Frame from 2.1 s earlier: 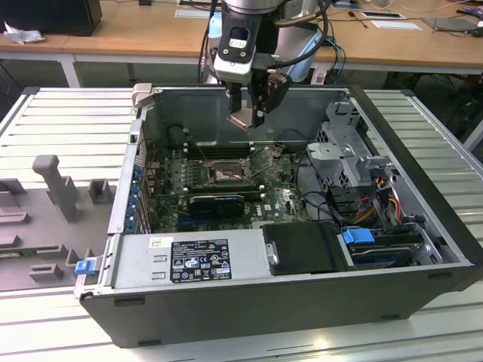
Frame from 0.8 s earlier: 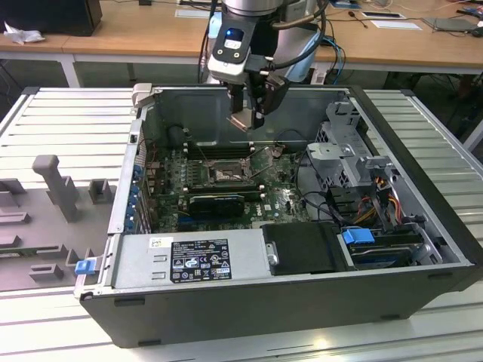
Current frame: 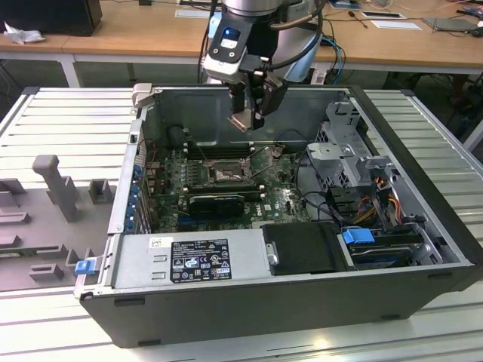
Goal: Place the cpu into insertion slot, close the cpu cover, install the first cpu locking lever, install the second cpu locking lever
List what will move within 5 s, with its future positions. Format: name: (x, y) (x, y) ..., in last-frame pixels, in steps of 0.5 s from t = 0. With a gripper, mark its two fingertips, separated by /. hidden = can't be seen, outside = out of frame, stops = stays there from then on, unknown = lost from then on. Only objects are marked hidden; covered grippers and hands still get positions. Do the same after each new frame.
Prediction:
square silver CPU: (246, 120) (246, 121) (246, 121) (247, 122) (246, 124) (245, 126) (243, 129) (242, 131) (241, 133) (241, 135) (241, 138)
gripper: (256, 129)/(240, 115) (255, 129)/(241, 115) (255, 130)/(242, 116) (254, 132)/(243, 117) (251, 133)/(242, 118) (249, 135)/(241, 119) (248, 139)/(241, 123) (247, 142)/(241, 126) (247, 144)/(241, 128) (247, 145)/(241, 129) (246, 149)/(240, 133)

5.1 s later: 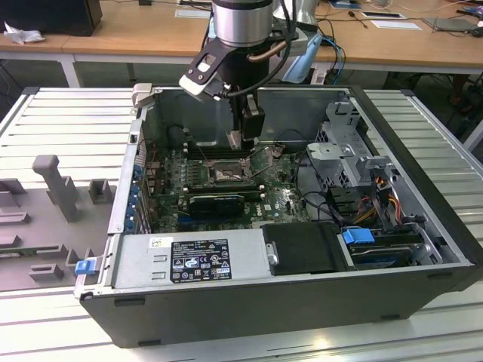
square silver CPU: (241, 139) (239, 143) (238, 148) (237, 152) (236, 155) (234, 157) (233, 160) (232, 162) (229, 164) (227, 165) (226, 167)
gripper: (246, 150)/(240, 134) (245, 155)/(241, 139) (243, 160)/(240, 143) (240, 163)/(238, 147) (239, 166)/(237, 150) (238, 168)/(236, 152) (237, 172)/(235, 156) (235, 173)/(233, 158) (232, 173)/(231, 158) (228, 174)/(227, 159) (228, 175)/(226, 160)

